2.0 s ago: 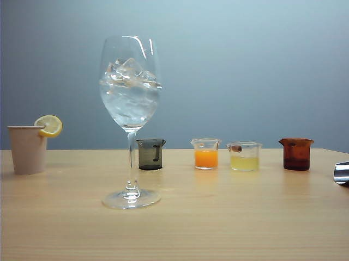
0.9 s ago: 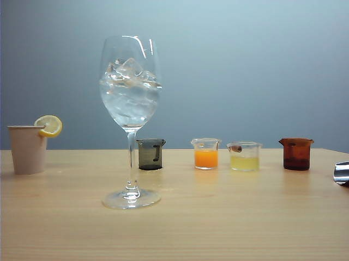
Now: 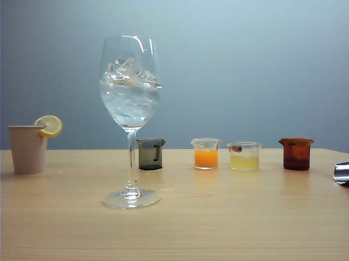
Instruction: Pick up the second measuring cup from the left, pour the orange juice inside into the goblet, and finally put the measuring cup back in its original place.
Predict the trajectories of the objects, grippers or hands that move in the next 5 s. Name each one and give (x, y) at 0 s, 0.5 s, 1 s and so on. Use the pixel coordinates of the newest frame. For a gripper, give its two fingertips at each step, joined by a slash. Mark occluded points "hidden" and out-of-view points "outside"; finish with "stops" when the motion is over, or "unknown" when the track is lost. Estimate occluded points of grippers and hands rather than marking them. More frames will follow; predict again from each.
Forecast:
clear measuring cup for orange juice: (206, 154) (206, 154) (206, 154) (206, 154) (206, 154) (206, 154) (206, 154) (206, 154) (203, 153) (198, 153) (194, 153)
robot's right gripper: outside (273, 4)/(275, 5) (220, 78)/(222, 78) (210, 125)/(212, 125) (186, 145)/(218, 149) (181, 144)/(209, 148) (195, 148)/(223, 152) (193, 144)/(220, 148) (188, 145)/(214, 149) (183, 150)/(209, 151) (183, 149)/(209, 151)

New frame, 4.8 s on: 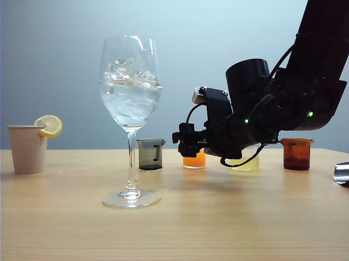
robot's right gripper: (178, 150)/(204, 151) (184, 149)/(211, 150) (184, 147)/(212, 150) (181, 149)/(209, 152) (177, 152)/(205, 154) (174, 153)/(202, 155) (174, 159)/(201, 160) (176, 161)/(203, 163) (175, 159)/(202, 161) (176, 158)/(199, 160) (176, 158)/(198, 160)

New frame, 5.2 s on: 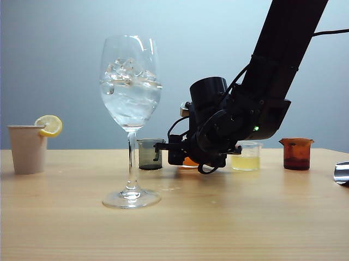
clear measuring cup for orange juice: (189, 153) (188, 153) (188, 143) (186, 133) (189, 106) (194, 67) (198, 24) (198, 20) (186, 29) (169, 29) (165, 29)
robot's right gripper: (177, 158)/(197, 160) (176, 158)/(195, 159) (176, 152)/(196, 152) (174, 141)/(194, 142) (175, 124)/(195, 124) (180, 73)/(201, 74) (186, 26)/(207, 31) (184, 25)/(206, 31) (170, 37)/(191, 45) (155, 39)/(178, 44) (152, 42)/(174, 44)

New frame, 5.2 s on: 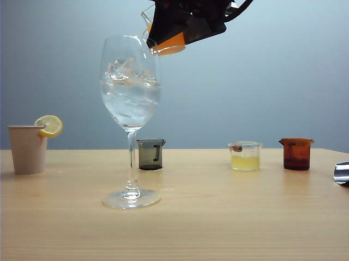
clear measuring cup for orange juice: (164, 29) (156, 28) (154, 28) (154, 29) (154, 29) (153, 30) (152, 30) (148, 29) stops
robot's right gripper: (152, 42)/(173, 44) (143, 41)/(165, 41) (144, 42)/(164, 40) (145, 44)/(164, 39) (145, 44)/(162, 37) (146, 45)/(163, 37) (147, 46)/(162, 36) (144, 46)/(158, 35) (147, 48)/(160, 34) (147, 47)/(159, 33) (147, 46)/(158, 30)

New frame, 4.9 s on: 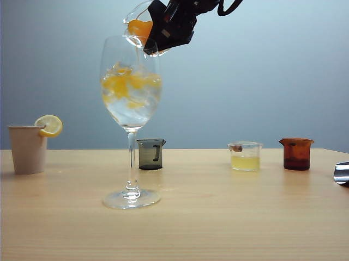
clear measuring cup for orange juice: (148, 28) (146, 25) (146, 25) (145, 24) (145, 23) (145, 22) (145, 22) (139, 19) stops
robot's right gripper: (148, 47)/(158, 32) (147, 44)/(157, 28) (148, 45)/(156, 28) (147, 44)/(156, 27) (148, 44)/(155, 26) (148, 43)/(155, 24) (148, 43)/(154, 23) (142, 40)/(147, 19) (143, 40)/(147, 19) (143, 41)/(146, 18) (145, 40)/(144, 16)

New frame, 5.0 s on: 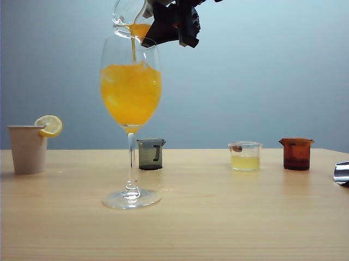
clear measuring cup for orange juice: (137, 17) (136, 12) (138, 13) (139, 15) (139, 16) (137, 15) (137, 15) (140, 12) (173, 10) (177, 38) (178, 74)
robot's right gripper: (145, 40)/(144, 16) (145, 34)/(144, 9) (146, 35)/(144, 9) (148, 35)/(142, 8) (149, 35)/(141, 8) (147, 34)/(138, 6) (147, 34)/(138, 6) (142, 31)/(145, 8) (163, 24)/(181, 17) (166, 53)/(186, 53) (166, 83)/(187, 81)

